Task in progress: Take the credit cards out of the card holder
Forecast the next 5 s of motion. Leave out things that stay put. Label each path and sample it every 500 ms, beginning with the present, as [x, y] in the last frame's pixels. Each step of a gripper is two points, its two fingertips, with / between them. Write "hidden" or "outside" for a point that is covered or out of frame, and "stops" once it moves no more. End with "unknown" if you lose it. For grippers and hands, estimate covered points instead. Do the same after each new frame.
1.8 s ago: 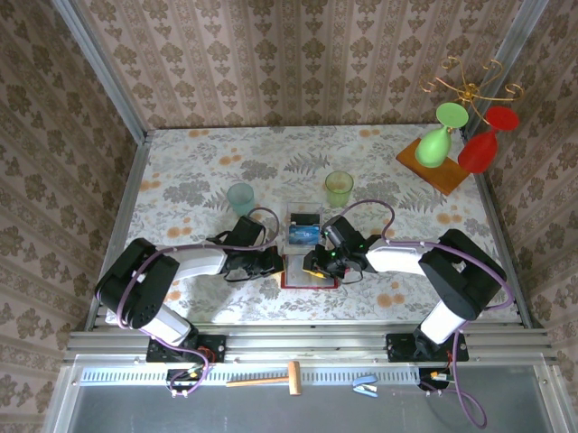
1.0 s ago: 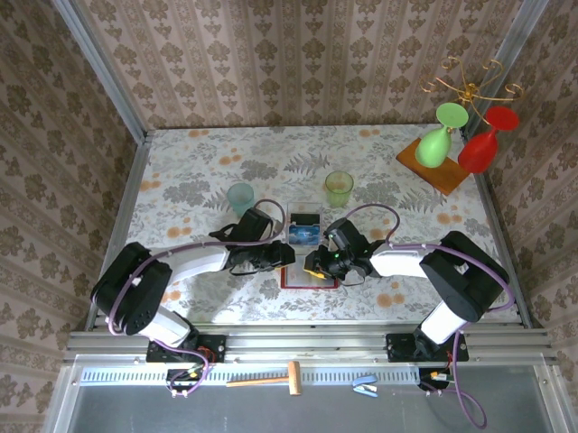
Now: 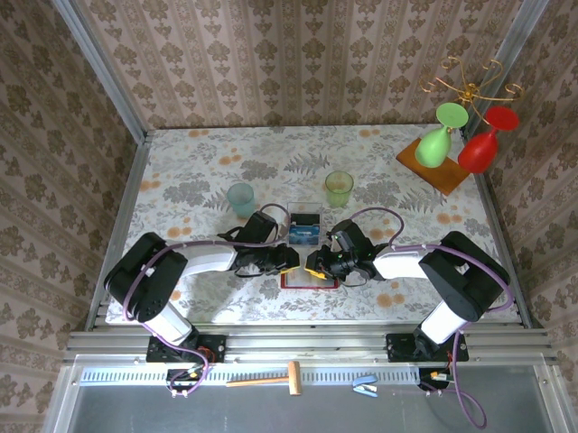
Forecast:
robot's left gripper: [294, 266]/[299, 264] [298, 267]/[302, 266] [299, 267]/[303, 266] [308, 257]/[314, 254] [315, 262]/[324, 259] [318, 262]/[329, 258] [315, 263]/[326, 259] [302, 263]/[310, 260] [292, 269]/[298, 266] [288, 268]/[295, 265] [284, 273]/[291, 270]
robot's right gripper: [306, 266]/[312, 270] [306, 266]/[312, 270] [310, 263]/[316, 267] [324, 254]/[330, 259] [333, 251]/[340, 256] [335, 253]/[341, 258] [333, 255]/[340, 260] [323, 264]/[330, 268] [308, 266]/[314, 270] [303, 264]/[308, 267] [303, 267]/[309, 270]

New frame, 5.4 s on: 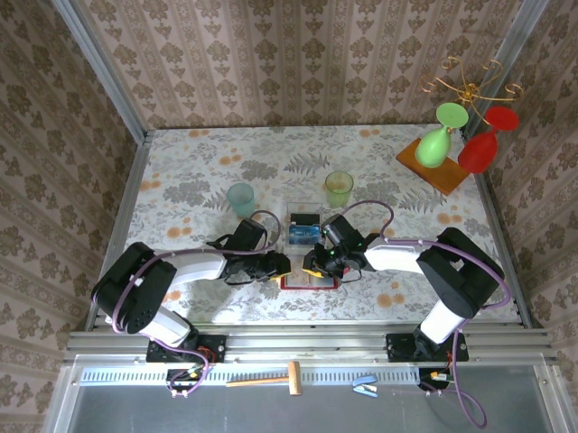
robot's left gripper: [284, 273]/[291, 270] [284, 273]/[291, 270] [287, 268]/[290, 267] [288, 270]/[291, 269] [288, 270]/[291, 269] [288, 271]/[291, 270] [290, 268]/[293, 266] stops

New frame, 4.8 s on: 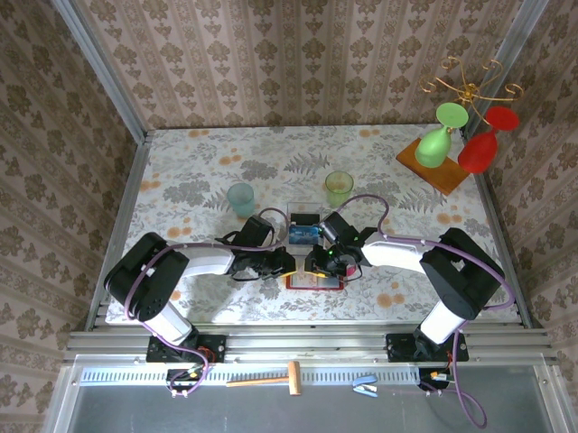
pale pink credit card: [306, 272] [310, 272] [310, 272] [310, 272] [309, 272] [309, 272] [308, 272] [311, 274] [316, 277] [322, 264] [321, 241]
robot's left gripper: [294, 270]/[296, 269] [294, 270]/[296, 269] [298, 268]/[299, 267] [297, 270]/[298, 270] [297, 270]/[298, 270] [297, 270]/[298, 270] [297, 270]/[297, 270] [297, 271]/[297, 271] [296, 277]/[297, 276] [293, 276]/[297, 275] [281, 258]/[285, 256]
robot's right gripper: [307, 270]/[314, 272] [310, 269]/[317, 271] [313, 264]/[320, 266] [317, 263]/[321, 264] [315, 266]/[319, 268] [314, 266]/[317, 268] [313, 266]/[316, 268] [315, 267]/[316, 267] [324, 272]/[324, 272] [331, 263]/[331, 263] [325, 234]/[326, 234]

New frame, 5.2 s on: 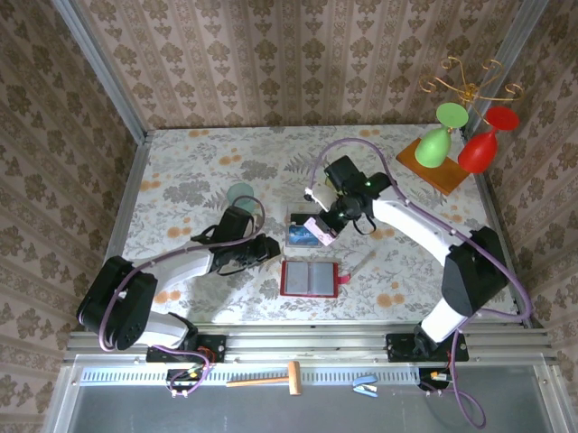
pale pink credit card: [320, 231] [313, 216] [306, 201] [307, 210] stops
robot's left gripper: [276, 254]/[280, 251] [269, 251]/[273, 249] [266, 252]/[270, 250] [262, 254]/[266, 251] [261, 256]/[265, 254] [262, 256]/[266, 253] [274, 261]/[279, 259] [280, 273]/[285, 271] [281, 275]/[287, 273] stops
robot's right gripper: [320, 226]/[321, 225] [311, 203]/[311, 203] [305, 196]/[306, 196] [305, 207]/[305, 207] [305, 208]/[306, 203] [308, 203]/[311, 195] [305, 225]/[312, 220] [308, 243]/[315, 242] [307, 256]/[314, 255] [305, 267]/[310, 268] [300, 274]/[305, 275]

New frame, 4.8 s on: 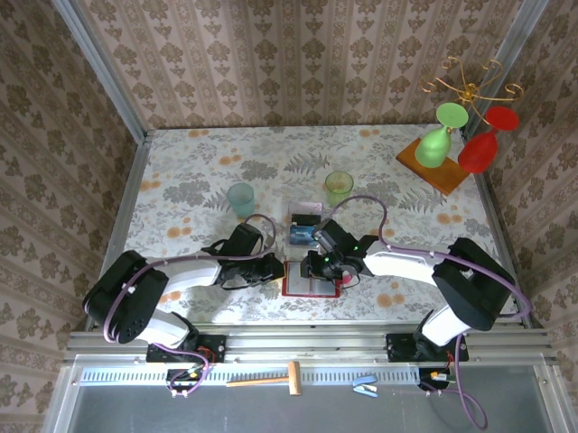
robot's left gripper: [283, 275]/[285, 274] [283, 277]/[285, 276] [284, 277]/[286, 276] [285, 278]/[287, 277] [285, 278]/[287, 278] [283, 278]/[285, 277] [285, 281]/[287, 281] [285, 282]/[287, 281] [285, 281]/[286, 281] [284, 276]/[286, 275] [291, 272]/[297, 270]

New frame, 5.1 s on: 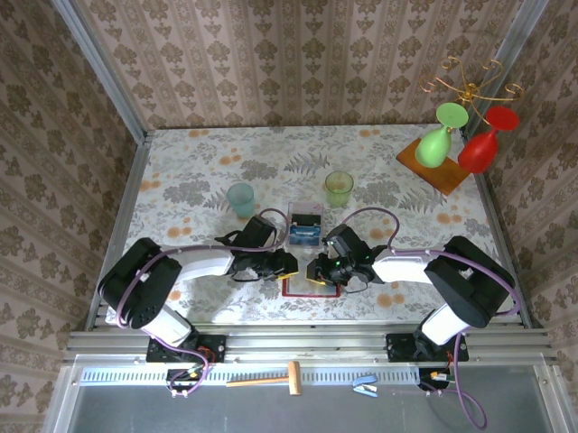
robot's left gripper: [292, 273]/[298, 270] [294, 272]/[300, 269] [297, 275]/[303, 272] [300, 276]/[306, 274] [312, 266]/[318, 263] [325, 270]/[332, 267] [326, 275]/[333, 272] [325, 272]/[332, 269] [305, 262]/[312, 258] [285, 265]/[293, 262] [285, 267]/[292, 263]
robot's right gripper: [307, 275]/[313, 277] [308, 275]/[313, 277] [308, 275]/[313, 277] [312, 272]/[318, 275] [333, 263]/[340, 266] [350, 267]/[358, 270] [348, 276]/[356, 279] [346, 276]/[349, 277] [343, 276]/[345, 277] [337, 270]/[338, 270] [341, 271]/[345, 273]

